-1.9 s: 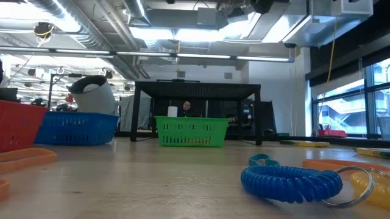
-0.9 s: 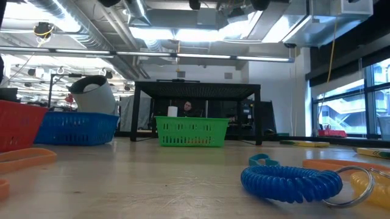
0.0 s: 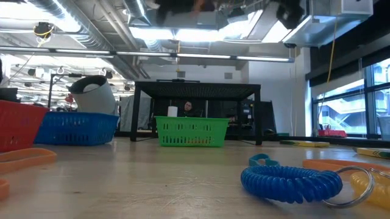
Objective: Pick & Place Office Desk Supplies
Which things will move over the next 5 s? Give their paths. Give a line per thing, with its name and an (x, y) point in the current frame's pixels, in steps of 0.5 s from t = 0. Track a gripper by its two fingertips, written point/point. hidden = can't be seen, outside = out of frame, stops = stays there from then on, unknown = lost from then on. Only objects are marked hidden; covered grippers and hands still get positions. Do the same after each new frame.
orange wristband: (199, 3) hidden (72, 97) (63, 107) hidden hidden hidden hidden hidden hidden hidden
orange wristband: (346, 168) (346, 168) (346, 168) (346, 168) (346, 168) (346, 168) (346, 168) (326, 150) (293, 106) (258, 3) (253, 3)
robot's left gripper: (213, 10)/(213, 10) (105, 79)/(106, 79) (65, 107)/(65, 107) (61, 106)/(68, 108) (94, 69)/(105, 67) (141, 7)/outside outside outside outside (181, 9)/outside (231, 10)/outside
robot's right gripper: outside (299, 12)/(294, 37) (324, 57)/(313, 77) (364, 105)/(346, 119) (351, 110)/(327, 115) (335, 154)/(314, 148) (335, 171)/(326, 168) (327, 160)/(327, 160) (279, 93)/(279, 93) outside outside

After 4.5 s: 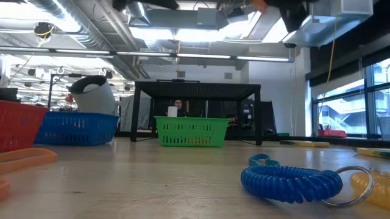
orange wristband: (258, 3) (253, 3) (249, 3) (235, 16) (204, 45) (152, 72) (72, 81) (80, 89) (82, 97) hidden hidden
robot's left gripper: (181, 9)/outside (231, 10)/outside (241, 10)/outside outside (243, 8)/(243, 8) (165, 74)/(165, 74) (74, 81)/(74, 81) (84, 91)/(84, 91) (71, 110)/(72, 110) (69, 115)/(72, 116) (100, 78)/(107, 75)
robot's right gripper: outside outside outside outside outside/(256, 4) outside outside outside outside outside outside

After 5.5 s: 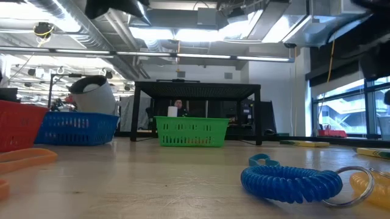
blue coil keychain: hidden hidden hidden (320, 85) (245, 21) (230, 3) (229, 2) (181, 37) (171, 72) (175, 101) hidden
robot's left gripper: (144, 16)/(149, 6) (143, 4)/outside (146, 7)/outside (168, 13)/outside outside (221, 1)/outside outside (175, 36)/(176, 35) (164, 67)/(165, 66) (173, 101)/(175, 101) (172, 109)/(180, 108)
robot's right gripper: outside outside outside (301, 65)/(300, 66) (235, 6)/(235, 6) outside outside outside/(271, 11) (340, 24)/(334, 42) outside outside

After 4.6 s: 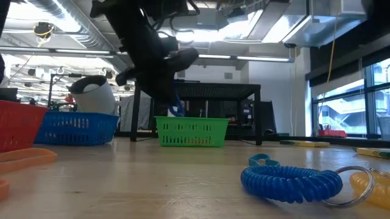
robot's left gripper: (173, 105)/(175, 105) (172, 110)/(181, 108) (188, 51)/(200, 41) outside outside outside outside (214, 8)/outside (218, 16)/outside (228, 20)/(237, 3) (231, 15)/(232, 14)
robot's right gripper: outside outside outside outside outside outside (376, 114)/(375, 115) (256, 37)/(256, 38) (232, 3)/(232, 3) (227, 7)/(227, 8) (226, 5)/(226, 7)

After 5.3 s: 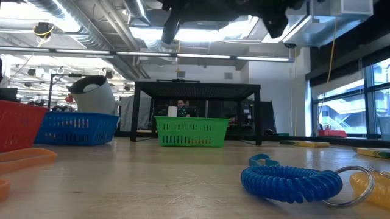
Crayola crayon box: (381, 153) (381, 153) (381, 153) (381, 153) (381, 153) (381, 153) (381, 153) (381, 153) (381, 153) (372, 152) (362, 150)
robot's left gripper: (231, 17)/(231, 16) (181, 56)/(181, 56) (75, 96)/(76, 96) (73, 113)/(74, 113) (60, 109)/(68, 114) (66, 89)/(77, 89) (100, 70)/(109, 64) (101, 69)/(109, 63) (101, 69)/(110, 63) (101, 69)/(110, 63) (136, 47)/(142, 37)
robot's right gripper: outside/(235, 11) outside outside outside (388, 73)/(381, 87) (387, 98)/(386, 102) outside (378, 147)/(381, 148) (381, 155)/(384, 155) (381, 155)/(381, 155) (357, 139)/(357, 139)

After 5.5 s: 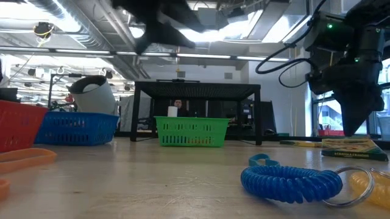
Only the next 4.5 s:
Crayola crayon box: (353, 149) (350, 149) (346, 151) (342, 153) (342, 153) (342, 153) (341, 153) (341, 153) (341, 153) (335, 153)
robot's left gripper: (198, 47)/(206, 34) (266, 77)/(280, 66) (297, 125)/(320, 122) (296, 143)/(319, 142) (301, 153)/(323, 155) (300, 154)/(322, 156) (299, 158)/(320, 161) stops
robot's right gripper: (348, 135)/(348, 135) (347, 135)/(347, 135) (334, 132)/(334, 132) (342, 135)/(347, 137) (352, 147)/(360, 154) (347, 150)/(352, 154) (343, 147)/(349, 153) (331, 144)/(338, 150) (333, 148)/(340, 153) (336, 149)/(337, 149)

